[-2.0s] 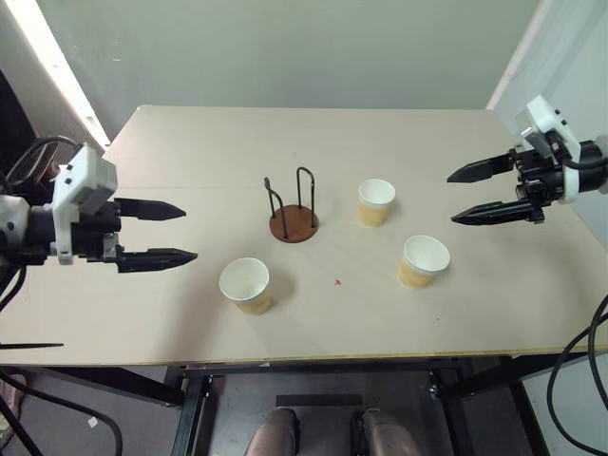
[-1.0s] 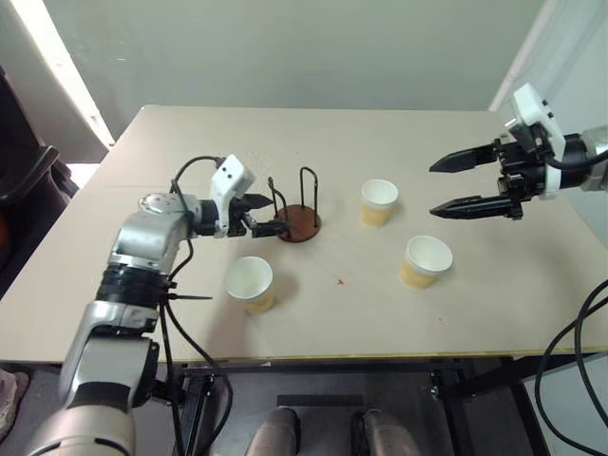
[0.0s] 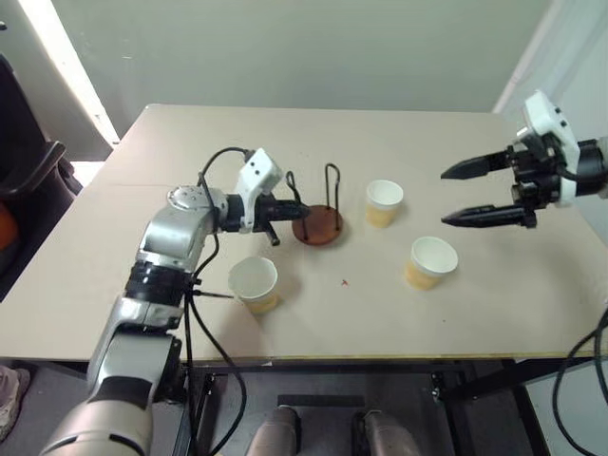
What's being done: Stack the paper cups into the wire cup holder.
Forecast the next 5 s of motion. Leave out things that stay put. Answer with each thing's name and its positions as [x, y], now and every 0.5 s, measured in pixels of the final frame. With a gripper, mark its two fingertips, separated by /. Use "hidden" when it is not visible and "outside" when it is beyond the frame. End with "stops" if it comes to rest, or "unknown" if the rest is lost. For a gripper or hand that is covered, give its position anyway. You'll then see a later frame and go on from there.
wire cup holder with wooden base: [315, 209] [334, 254] [345, 281] [345, 281] [345, 281] [345, 281] [343, 282] [336, 285] stops
yellow and white paper cup: [429, 264] [429, 264] [429, 264] [429, 264] [429, 264] [429, 265] [417, 256] [371, 199] [355, 225] [339, 275] [339, 275]
yellow and white paper cup: [382, 206] [382, 206] [382, 206] [382, 206] [382, 206] [382, 206] [382, 206] hidden [375, 205] [375, 205] [371, 191]
yellow and white paper cup: [255, 285] [255, 287] [255, 289] [255, 289] [255, 289] [255, 289] [253, 290] [245, 294] stops
left gripper: [309, 208]/[312, 212] [328, 251]/[330, 255] [337, 278]/[341, 284] [313, 257]/[325, 302] [256, 223]/[268, 275] [269, 224]/[276, 287] [265, 224]/[273, 285] [267, 224]/[276, 283] [263, 233]/[275, 291] [267, 228]/[280, 286] [261, 211]/[278, 264]
right gripper: [440, 177]/[441, 220] [435, 212]/[442, 258] [435, 232]/[444, 279] [439, 236]/[446, 281] [435, 250]/[440, 292] [424, 260]/[426, 296] [421, 260]/[417, 270] [390, 198]/[385, 215] [369, 229]/[367, 242] [346, 232]/[373, 273] [350, 190]/[369, 228]

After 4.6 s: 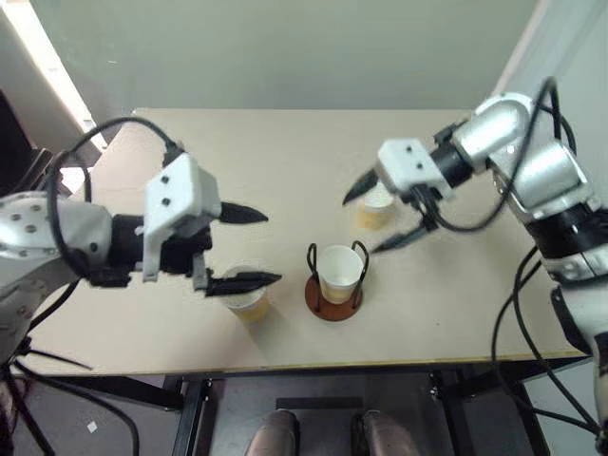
yellow and white paper cup: [339, 275] [339, 275] [339, 275] [339, 275] [336, 274] [332, 273] [330, 273] [324, 276] [324, 276] [326, 277] [333, 277]
yellow and white paper cup: [375, 205] [371, 188] [366, 171] [354, 171] [339, 215] [339, 237] [335, 249] [324, 268] [324, 268] [327, 268] [333, 269]
yellow and white paper cup: [245, 294] [245, 294] [245, 294] [245, 294] [241, 294] [236, 293] [236, 293] [236, 293] [236, 293] [249, 284] [283, 262]
left gripper: [269, 219]/[282, 276] [259, 208]/[277, 260] [249, 197]/[272, 245] [244, 191]/[269, 236] [242, 216]/[257, 268] [232, 241]/[239, 300] [230, 242]/[239, 298] [228, 241]/[235, 291] [232, 247]/[231, 288] [254, 247]/[252, 279] [293, 230]/[291, 251]
right gripper: [342, 204]/[371, 253] [351, 186]/[368, 221] [361, 168]/[366, 190] [365, 168]/[360, 181] [355, 214]/[351, 228] [349, 240]/[348, 252] [344, 241]/[348, 259] [334, 209]/[355, 257] [337, 189]/[344, 239] [360, 183]/[355, 230] [397, 186]/[391, 234]

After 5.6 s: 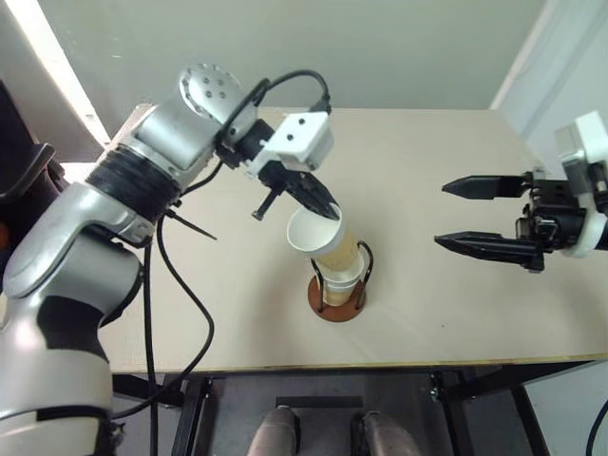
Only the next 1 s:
yellow and white paper cup: [323, 237] [333, 249] [342, 261]
left gripper: [339, 208]/[338, 219] [355, 201]/[349, 219] [370, 190]/[358, 214]

